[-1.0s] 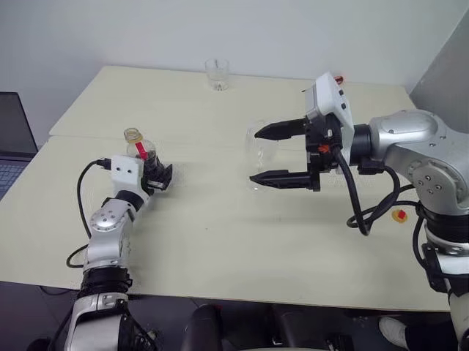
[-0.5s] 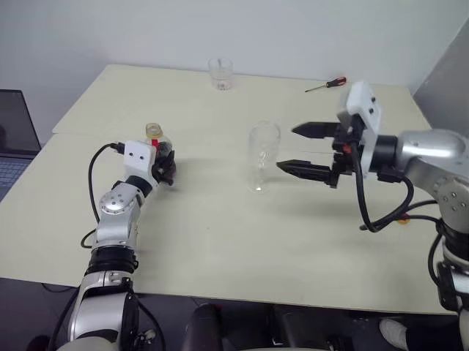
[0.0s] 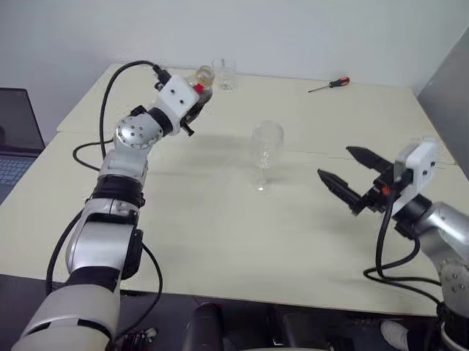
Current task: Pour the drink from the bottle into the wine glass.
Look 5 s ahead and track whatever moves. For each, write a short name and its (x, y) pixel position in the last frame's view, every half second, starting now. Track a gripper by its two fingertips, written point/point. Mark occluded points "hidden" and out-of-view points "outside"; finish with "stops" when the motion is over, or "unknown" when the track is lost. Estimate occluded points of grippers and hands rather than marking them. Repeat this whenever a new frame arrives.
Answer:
clear plastic drink bottle: (196, 92) (229, 96) (231, 103) (234, 104) (234, 103) (234, 101) (234, 100) (235, 100) (235, 99) stops
left gripper: (186, 85)/(211, 94) (220, 82)/(234, 107) (224, 88)/(232, 113) (230, 88)/(231, 113) (236, 88)/(228, 113) (238, 85)/(227, 110) (239, 86)/(227, 110) (240, 86)/(227, 110) (240, 84)/(227, 108) (239, 82)/(225, 107) (238, 81)/(224, 105)
right gripper: (317, 170)/(346, 148) (285, 176)/(314, 151) (291, 173)/(321, 148) (293, 173)/(322, 148) (294, 172)/(324, 147) (296, 173)/(326, 149) (300, 176)/(329, 152) (302, 177)/(332, 154) (303, 178)/(332, 154) (301, 178)/(330, 154) (299, 178)/(327, 153)

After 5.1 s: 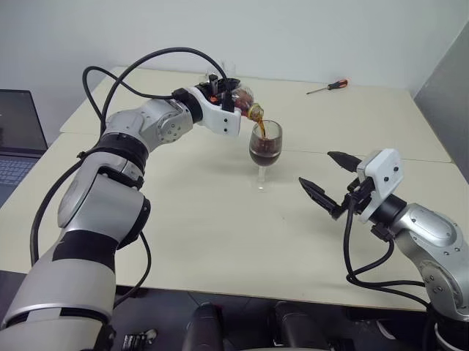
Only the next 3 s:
clear plastic drink bottle: (233, 96) (226, 90) (168, 112) (148, 138) (146, 146) stops
left gripper: (237, 80)/(224, 105) (217, 76)/(232, 102) (156, 110)/(183, 114) (135, 136)/(165, 136) (125, 146)/(160, 147) (105, 125)/(144, 136) (89, 108)/(131, 128)
right gripper: (299, 178)/(327, 153) (295, 174)/(322, 149) (270, 169)/(291, 139) (255, 176)/(272, 143) (256, 181)/(271, 147) (278, 181)/(287, 149) (295, 181)/(300, 150)

